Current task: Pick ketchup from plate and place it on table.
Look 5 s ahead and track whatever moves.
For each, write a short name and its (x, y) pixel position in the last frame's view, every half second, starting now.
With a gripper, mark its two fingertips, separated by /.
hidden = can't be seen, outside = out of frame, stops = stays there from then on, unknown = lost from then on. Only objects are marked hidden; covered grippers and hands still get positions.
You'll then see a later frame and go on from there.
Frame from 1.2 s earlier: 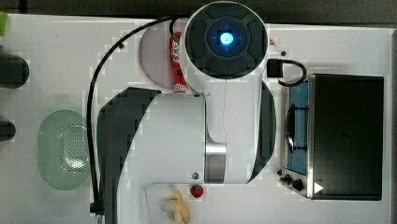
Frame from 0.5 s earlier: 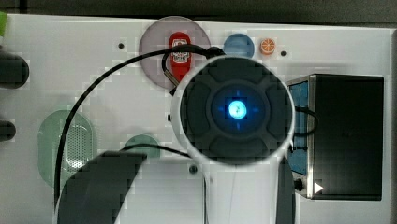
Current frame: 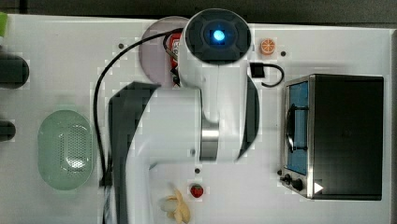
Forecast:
red ketchup bottle: (180, 61) hidden hidden hidden hidden hidden hidden hidden hidden (210, 41) (222, 85)
gripper: (216, 108)/(186, 84) (208, 98)/(179, 85) (202, 83)/(173, 77) (201, 73)/(175, 69) (197, 66)/(171, 64) (193, 69)/(171, 67) (189, 67)/(172, 66) (195, 69)/(177, 67) (207, 51)/(184, 45) (232, 70)/(207, 60) (237, 115)/(217, 103)

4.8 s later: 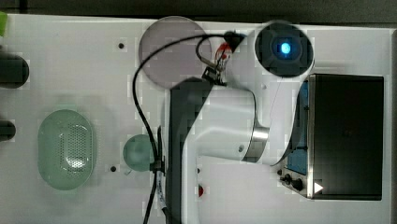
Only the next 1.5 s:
red ketchup bottle: (224, 69) (220, 106) hidden hidden
gripper: (239, 98)/(216, 87) (227, 129)/(208, 119) (219, 138)/(201, 130) (221, 146)/(197, 134)

